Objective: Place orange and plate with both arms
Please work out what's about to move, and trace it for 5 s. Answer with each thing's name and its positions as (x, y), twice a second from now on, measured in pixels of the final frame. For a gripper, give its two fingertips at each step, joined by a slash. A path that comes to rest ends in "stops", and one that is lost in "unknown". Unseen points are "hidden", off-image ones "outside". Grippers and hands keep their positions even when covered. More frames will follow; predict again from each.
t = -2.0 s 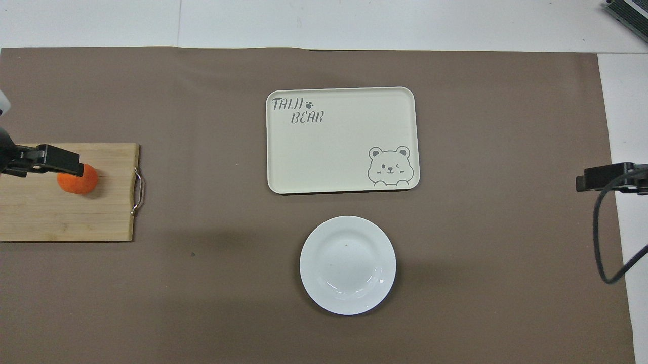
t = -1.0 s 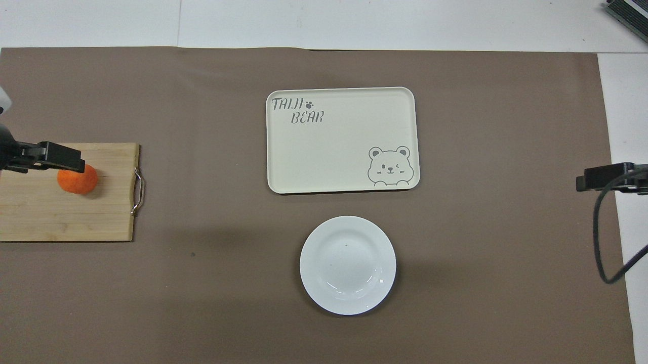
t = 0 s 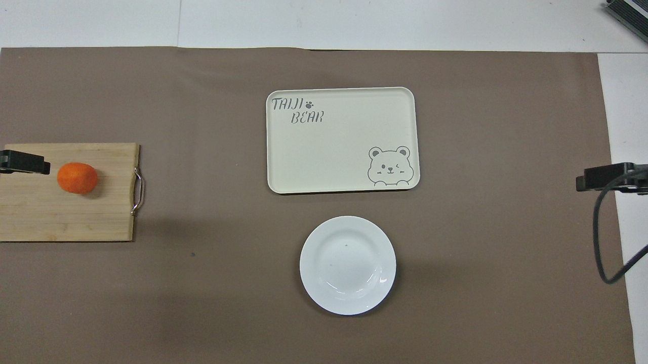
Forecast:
orange: (77, 178) (77, 178) (77, 178) (76, 178) (74, 178) (65, 163) (61, 150) (59, 158) (87, 169) (159, 183) (224, 201)
robot's left gripper: (43, 167)/outside (53, 168)/(8, 168) (78, 172)/(38, 172) (91, 171)/(53, 171) (93, 171)/(65, 169) (87, 159)/(58, 157) (85, 143)/(53, 144) (91, 149)/(54, 151) (103, 160)/(65, 161) (179, 172)/(142, 175) (245, 188)/(211, 194)

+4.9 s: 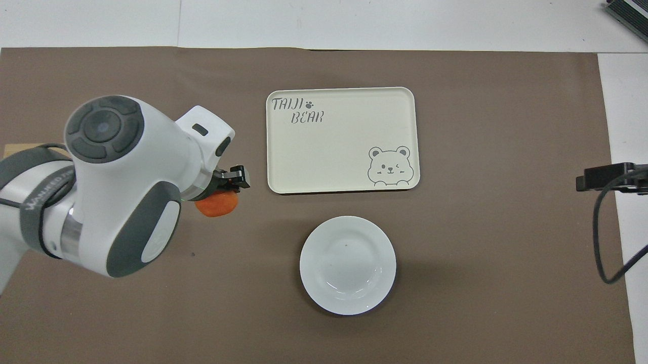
orange: (216, 198) (292, 220) hidden hidden hidden (356, 269) stops
robot's left gripper: (238, 186)/(204, 192) (307, 205)/(277, 214) (339, 227)/(310, 236) (353, 245)/(325, 255) (368, 252)/(338, 266) (343, 216)/(307, 234) (282, 172)/(240, 183) (200, 142)/(153, 146) (126, 138)/(77, 139) (83, 158)/(30, 159) (67, 176)/(11, 177)
robot's right gripper: (639, 188)/(582, 184) (641, 187)/(584, 183) (641, 187)/(584, 183) (642, 188)/(585, 184) (640, 190)/(583, 186) (578, 203)/(534, 199) (495, 218)/(468, 220) (438, 238)/(418, 240) (415, 249)/(399, 250) (404, 261)/(389, 261) (393, 271)/(382, 270)

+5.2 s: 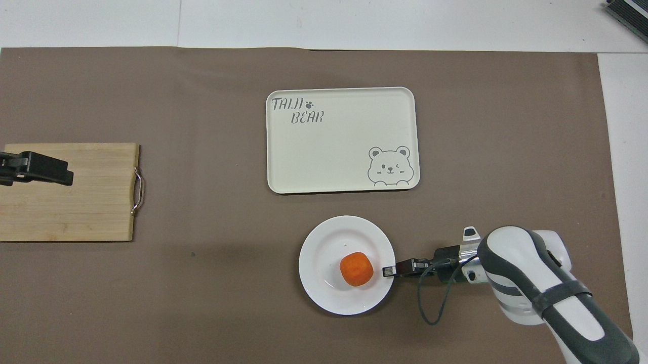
orange: (356, 269) (355, 260) (362, 234) (367, 183) (348, 149) (326, 119) (326, 121) (333, 121) stops
white plate: (347, 265) (347, 257) (352, 231) (356, 178) (346, 154) (334, 136) (334, 140) stops
robot's right gripper: (388, 272)/(383, 271) (385, 263)/(384, 263) (399, 243)/(399, 243) (399, 194)/(399, 194) (378, 150)/(378, 149) (372, 150)/(371, 150) (372, 155)/(371, 154) (380, 159)/(372, 153) (417, 153)/(392, 146) (470, 148)/(435, 146) (531, 149)/(491, 144)

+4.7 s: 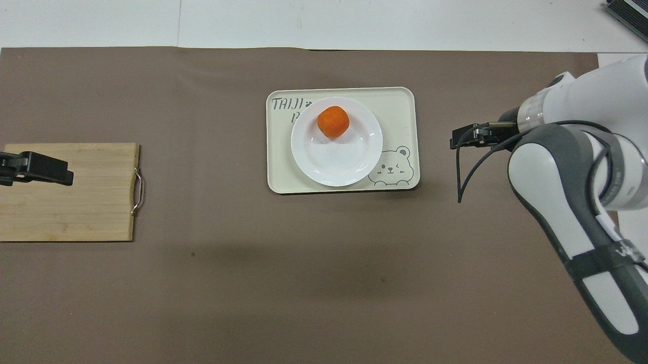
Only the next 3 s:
robot's right gripper: (491, 146)/(453, 143) (552, 149)/(510, 144) (599, 157)/(549, 152) outside/(590, 166) (633, 188)/(575, 182) (639, 188)/(579, 185) (641, 189)/(581, 186)

